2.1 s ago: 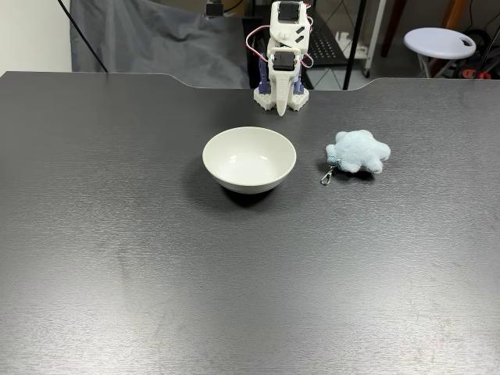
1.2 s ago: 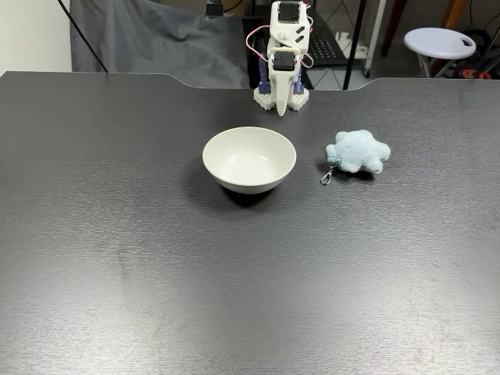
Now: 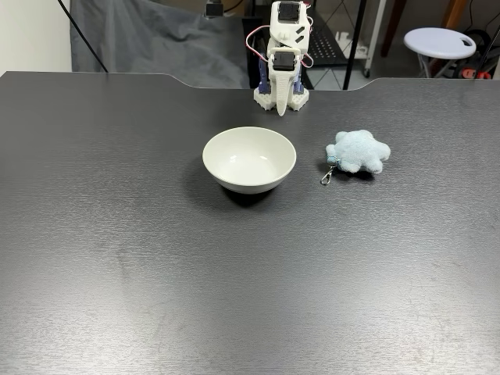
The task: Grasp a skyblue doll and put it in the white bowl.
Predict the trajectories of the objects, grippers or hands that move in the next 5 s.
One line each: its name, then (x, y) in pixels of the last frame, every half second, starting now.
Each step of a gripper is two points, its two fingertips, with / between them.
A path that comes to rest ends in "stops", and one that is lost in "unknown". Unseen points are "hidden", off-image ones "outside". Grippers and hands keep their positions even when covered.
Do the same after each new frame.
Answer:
gripper: (280, 116)/(280, 116) (280, 116)/(280, 116) (280, 118)/(280, 118) (283, 75)/(283, 75) (328, 76)/(328, 76) (337, 114)/(337, 114) (336, 118)/(346, 119) (339, 109)/(396, 115) (345, 126)/(403, 140) (336, 132)/(388, 154) (332, 137)/(382, 162)

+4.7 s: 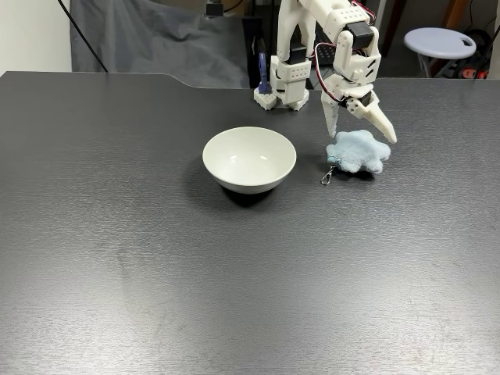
sky-blue plush doll: (358, 152) (358, 152) (359, 153) (357, 153) (355, 152) (384, 90) (336, 94) (289, 98) (253, 102) (259, 107) (262, 112)
gripper: (336, 132)/(388, 154) (331, 138)/(380, 164) (340, 143)/(391, 167) (340, 144)/(387, 167) (348, 155)/(362, 160) (379, 103)/(396, 99) (246, 95)/(248, 92) (248, 119)/(249, 122) (248, 109)/(249, 110) (260, 111)/(263, 112) (259, 120)/(261, 121)

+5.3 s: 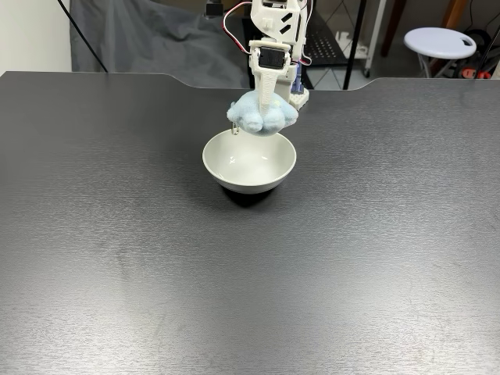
sky-blue plush doll: (262, 113) (262, 144) (261, 162) stops
gripper: (259, 120)/(262, 122) (260, 115)/(268, 120) (261, 65)/(271, 36) outside (306, 19)/(306, 19) (298, 68)/(298, 68) (290, 87)/(290, 87) (287, 116)/(287, 116) stops

